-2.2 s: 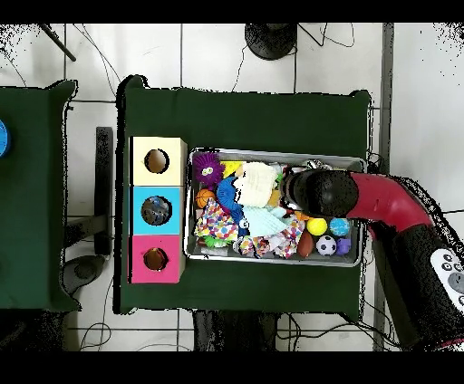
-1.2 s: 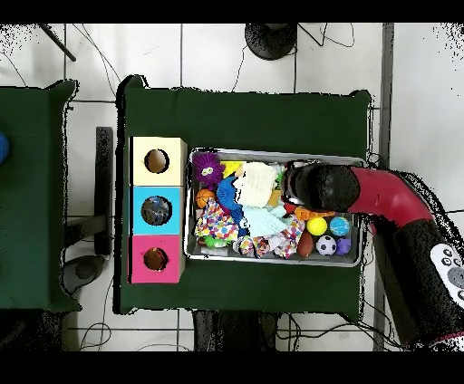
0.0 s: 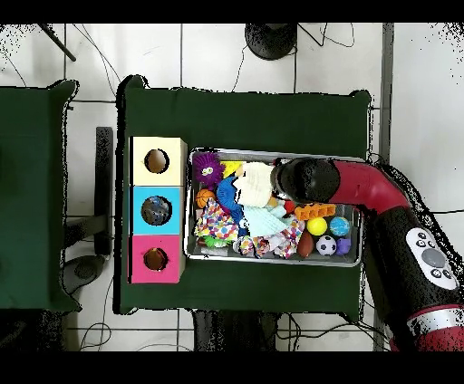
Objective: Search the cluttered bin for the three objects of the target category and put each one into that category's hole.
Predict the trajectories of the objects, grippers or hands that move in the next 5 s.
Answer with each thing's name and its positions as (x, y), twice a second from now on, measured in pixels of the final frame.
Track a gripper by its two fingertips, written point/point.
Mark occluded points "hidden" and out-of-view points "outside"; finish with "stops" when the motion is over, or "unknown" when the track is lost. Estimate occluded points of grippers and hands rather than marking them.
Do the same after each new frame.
gripper: (275, 186)/(276, 171) (278, 191)/(279, 177) (280, 197)/(281, 183) (278, 203)/(278, 190) (278, 206)/(279, 193) (278, 210)/(279, 196) (277, 210)/(278, 196) (275, 214)/(275, 200) (272, 211)/(273, 200) (272, 200)/(272, 200) (276, 198)/(276, 198)

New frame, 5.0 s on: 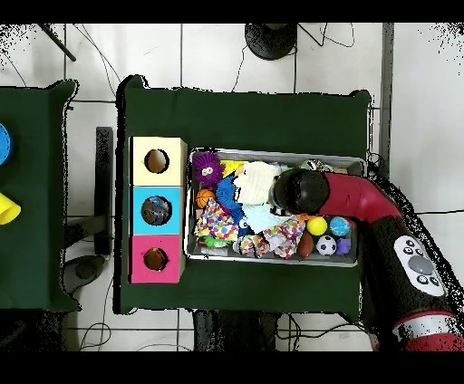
small toy figure: hidden hidden hidden hidden hidden hidden hidden (172, 235) (174, 242) (173, 249) (171, 253)
cream knitted cloth: (257, 183) (255, 180) (246, 177) (241, 178) stops
gripper: (276, 198)/(276, 198) (273, 191)/(273, 191) (255, 190)/(255, 190) (235, 200)/(235, 200) (235, 198)/(235, 198) (228, 198)/(228, 198) (188, 222)/(188, 222) (169, 239)/(169, 239) (180, 244)/(180, 244) (174, 254)/(174, 254) (173, 257)/(173, 257)

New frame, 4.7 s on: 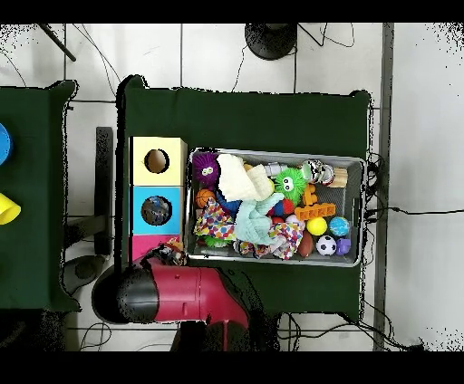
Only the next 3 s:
small toy figure: (172, 252) (171, 253) (166, 259) (157, 260) hidden hidden hidden
gripper: (172, 257)/(172, 257) (172, 258)/(172, 258) (162, 268)/(162, 268) (153, 275)/(153, 275) (149, 273)/(149, 273) (146, 260)/(146, 260) (153, 248)/(163, 236)

